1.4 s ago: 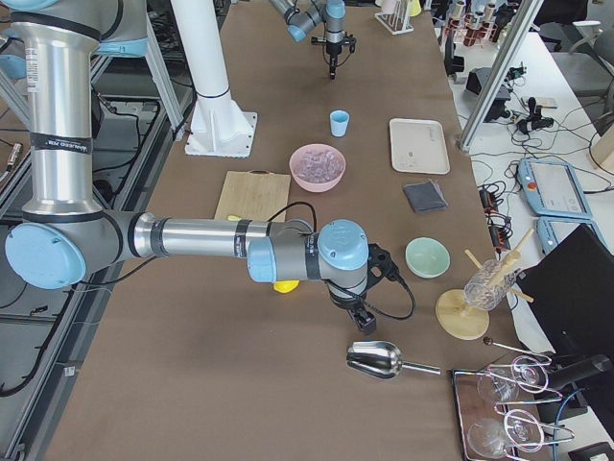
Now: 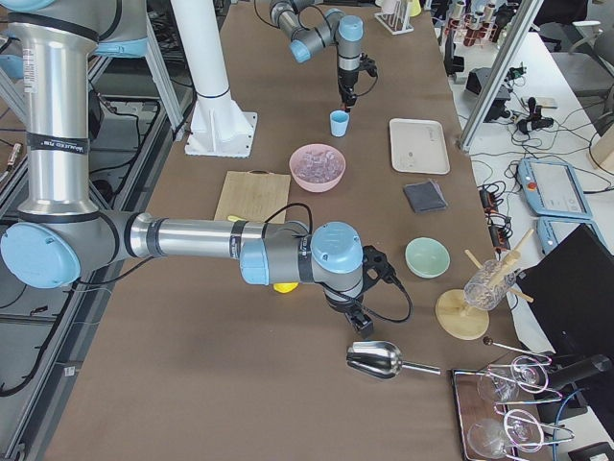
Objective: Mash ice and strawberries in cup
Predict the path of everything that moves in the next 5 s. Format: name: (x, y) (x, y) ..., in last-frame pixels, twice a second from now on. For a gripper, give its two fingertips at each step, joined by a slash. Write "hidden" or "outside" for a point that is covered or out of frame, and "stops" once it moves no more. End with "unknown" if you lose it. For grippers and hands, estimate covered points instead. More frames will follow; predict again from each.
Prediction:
robot's left gripper: (344, 108)/(346, 112) (346, 113)/(349, 117) (344, 110)/(347, 115) (339, 103)/(346, 113) (334, 91)/(340, 102) (333, 68)/(334, 79) (339, 46)/(338, 56) (340, 30)/(338, 39) (337, 30)/(338, 39) (336, 34)/(336, 42) (334, 40)/(334, 46)
robot's right gripper: (337, 301)/(360, 330) (336, 303)/(359, 332) (337, 303)/(360, 332) (341, 304)/(360, 336) (353, 294)/(361, 329) (356, 286)/(360, 321) (356, 284)/(361, 318) (355, 282)/(361, 316) (355, 277)/(361, 311) stops

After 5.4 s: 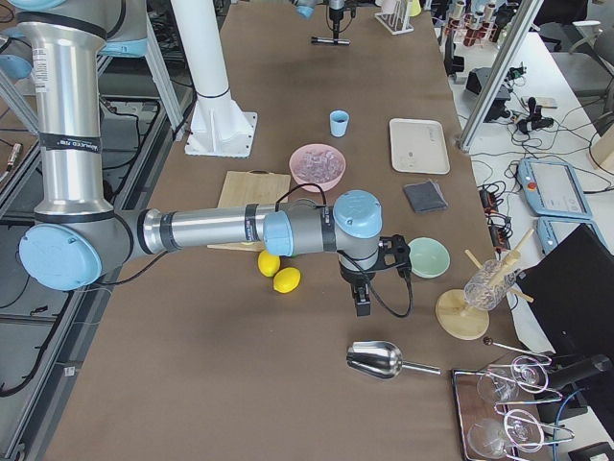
steel muddler with black tip: (330, 41) (333, 41) (342, 40) (367, 35) (378, 34) (374, 44) (366, 62) (360, 75) (355, 86) stops
robot's left gripper: (333, 42)/(333, 48) (333, 44)/(333, 47) (344, 44)/(343, 46) (372, 39)/(370, 41) (389, 27)/(387, 29) (382, 42)/(379, 43) (374, 54)/(371, 56) (369, 69)/(366, 70) (359, 82)/(356, 83) (356, 91)/(353, 93) (357, 83)/(353, 85)

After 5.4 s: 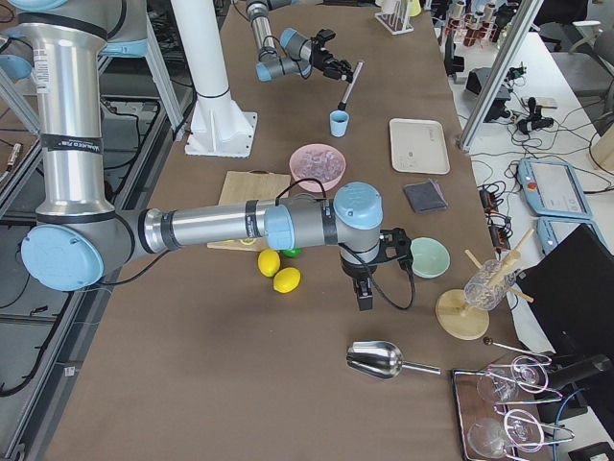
steel muddler with black tip: (351, 85) (349, 92) (348, 96) (348, 91) (351, 82) (359, 62) (366, 43) (344, 35) (328, 30) (324, 29) (325, 35)
robot's left gripper: (356, 79)/(353, 82) (354, 89)/(351, 91) (353, 93)/(349, 95) (352, 93)/(349, 95) (357, 79)/(353, 81) (361, 67)/(357, 69) (371, 42)/(370, 43) (344, 36)/(344, 37) (329, 34)/(330, 36) stops

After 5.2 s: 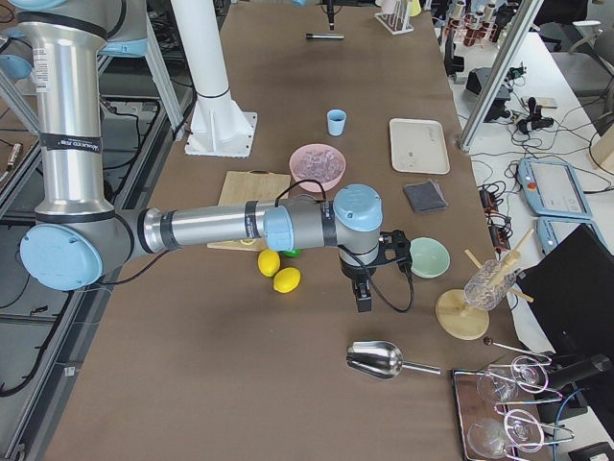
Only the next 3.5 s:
robot's left gripper: (329, 29)/(329, 33) (331, 22)/(331, 28) (341, 0)/(341, 6) outside outside outside outside outside

